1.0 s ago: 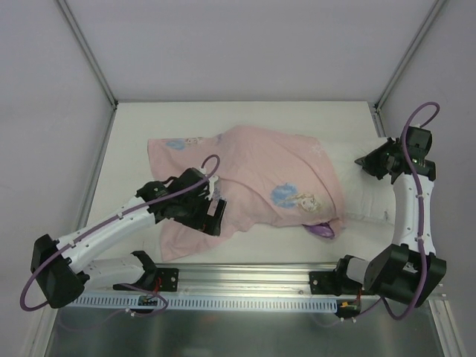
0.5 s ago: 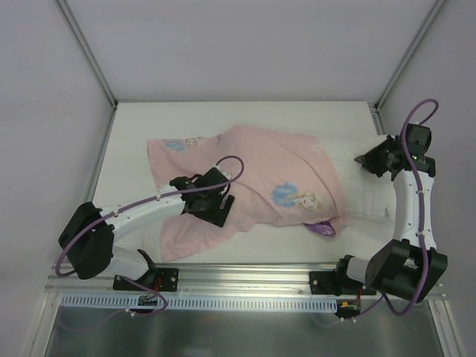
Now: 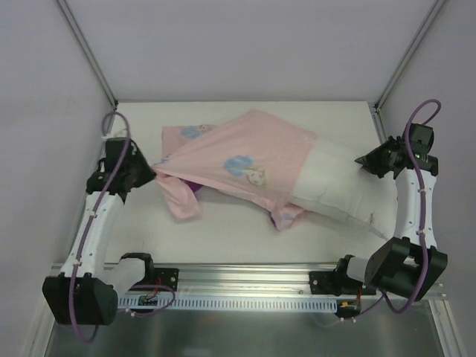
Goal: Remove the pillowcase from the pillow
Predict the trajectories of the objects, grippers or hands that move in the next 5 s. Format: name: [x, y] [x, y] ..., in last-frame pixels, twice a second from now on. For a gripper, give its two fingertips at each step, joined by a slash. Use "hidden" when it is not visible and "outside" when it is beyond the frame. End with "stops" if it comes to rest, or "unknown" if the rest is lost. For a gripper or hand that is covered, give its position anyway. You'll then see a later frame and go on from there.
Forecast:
pink pillowcase: [237, 162] [207, 179] [197, 184] [196, 184] [197, 185] [199, 187] [198, 189] [175, 185] [155, 176] [158, 181] [158, 181]
white pillow: [312, 176] [320, 181] [329, 186] [331, 187] [332, 187] [335, 187] [327, 179] [332, 168] [330, 167] [324, 141] [324, 141]
robot's left gripper: [155, 174]/[155, 174] [97, 181]/[98, 180] [115, 184]/[131, 161] [174, 159]/[199, 150] [208, 151]/[230, 140] [232, 166]/[233, 165] [204, 159]/[204, 158] [147, 148]/[147, 147] [122, 131]/[124, 130] [128, 138]/[150, 118] [155, 154]/[183, 145]
robot's right gripper: [359, 161]/[359, 161] [371, 158]/[371, 158] [355, 143]/[373, 162] [294, 157]/[320, 149] [292, 189]/[292, 189] [290, 187]/[290, 187] [296, 180]/[296, 180] [326, 181]/[326, 181] [321, 167]/[321, 167] [288, 103]/[310, 113] [305, 144]/[331, 150]

